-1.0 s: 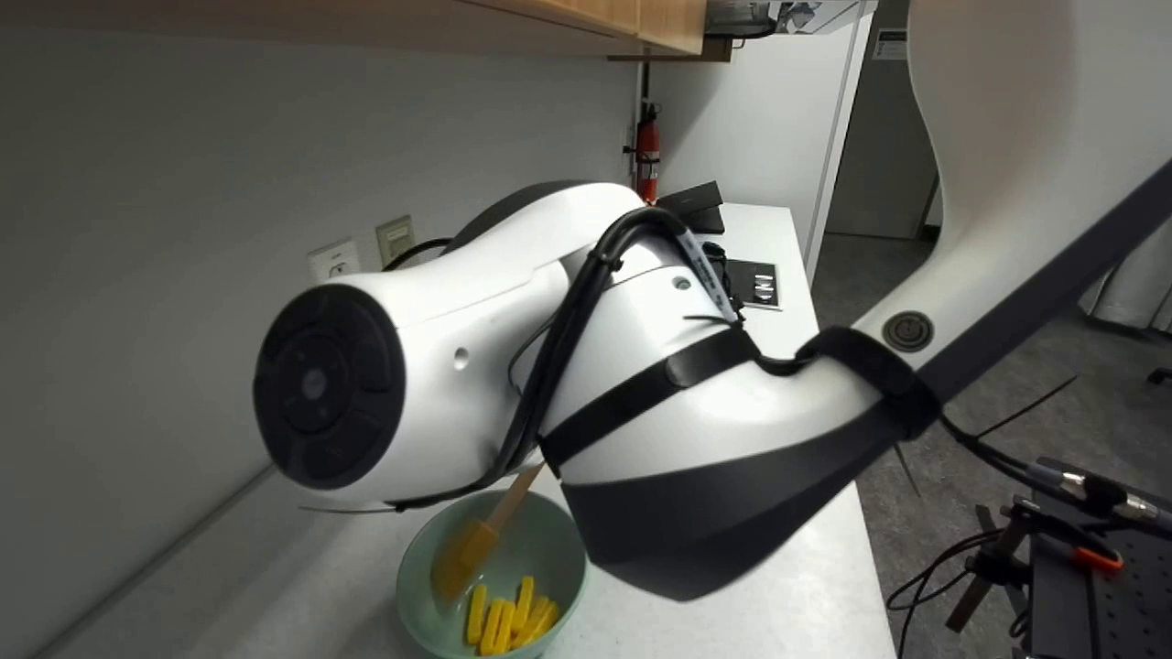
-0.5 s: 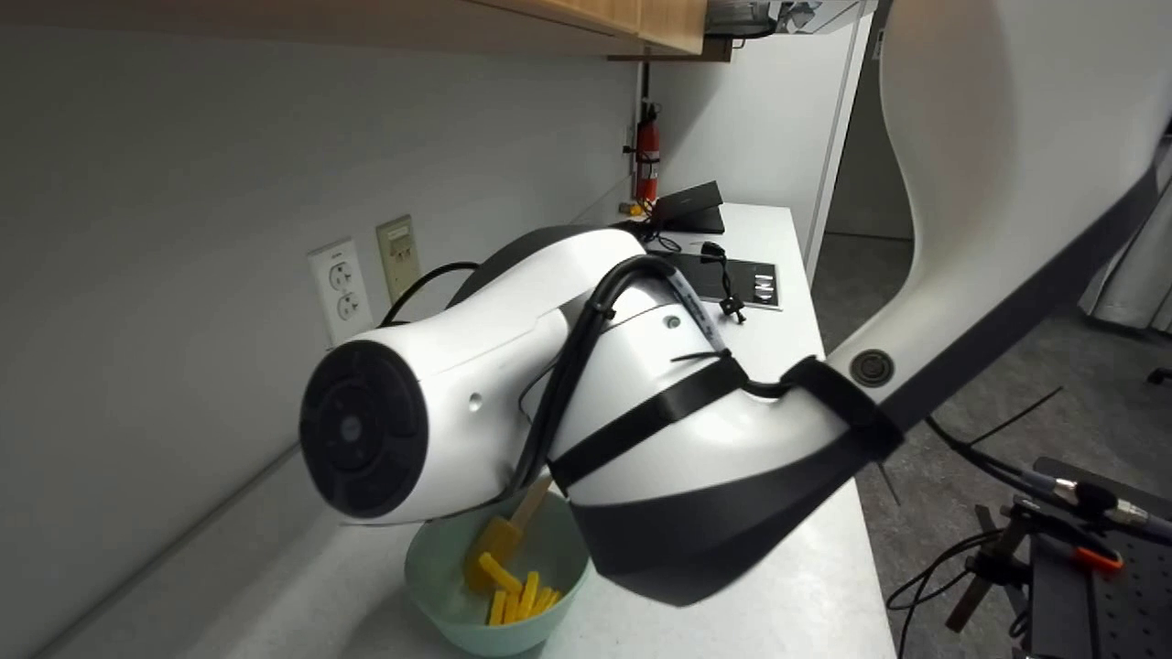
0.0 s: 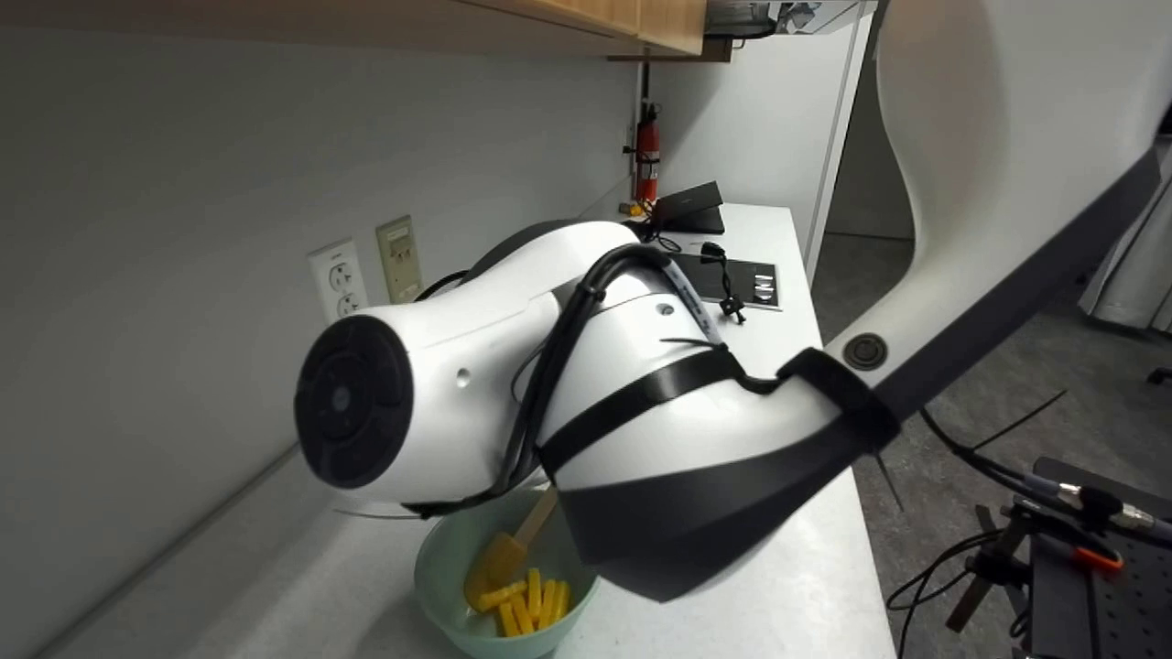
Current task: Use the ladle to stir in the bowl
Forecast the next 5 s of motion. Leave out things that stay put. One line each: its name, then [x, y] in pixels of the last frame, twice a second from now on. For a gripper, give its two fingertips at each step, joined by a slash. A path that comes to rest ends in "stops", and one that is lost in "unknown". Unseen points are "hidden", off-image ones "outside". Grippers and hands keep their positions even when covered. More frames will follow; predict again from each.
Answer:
yellow spatula with wooden handle: [527, 531] [520, 563] [515, 525] [510, 477] [517, 533] [522, 558] [522, 553] [530, 569] [535, 578] stops
yellow toy fry: [502, 593] [486, 640] [489, 634] [489, 633] [489, 633] [496, 635] stops
yellow toy fry: [509, 621] [511, 646] stops
gripper: [585, 428]/[597, 437] [593, 461]/[605, 470] [590, 430]/[601, 440] [571, 381]/[583, 390] [577, 423]/[590, 432] [581, 446]/[594, 454] [568, 428]/[596, 448] [545, 414]/[608, 461] stops

